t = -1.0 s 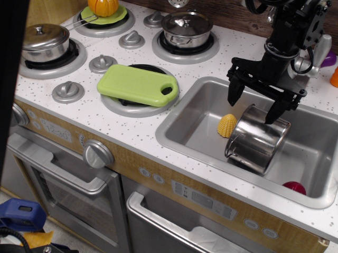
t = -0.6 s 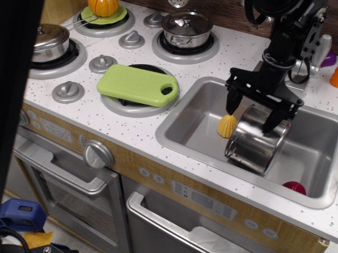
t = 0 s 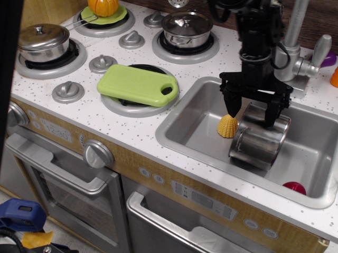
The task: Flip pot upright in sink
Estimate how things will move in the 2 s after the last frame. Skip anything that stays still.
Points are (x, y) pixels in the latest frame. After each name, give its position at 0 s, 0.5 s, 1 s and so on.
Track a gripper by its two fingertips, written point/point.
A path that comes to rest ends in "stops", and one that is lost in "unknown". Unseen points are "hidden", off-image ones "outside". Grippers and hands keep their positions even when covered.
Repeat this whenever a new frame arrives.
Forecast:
steel pot with two handles: (260, 137) (261, 137) (268, 139) (278, 142) (270, 137)
black robot gripper: (233, 117)/(268, 126) (244, 116)/(282, 113) (256, 123)/(295, 113) (285, 131)/(305, 129) (296, 139)/(307, 140)

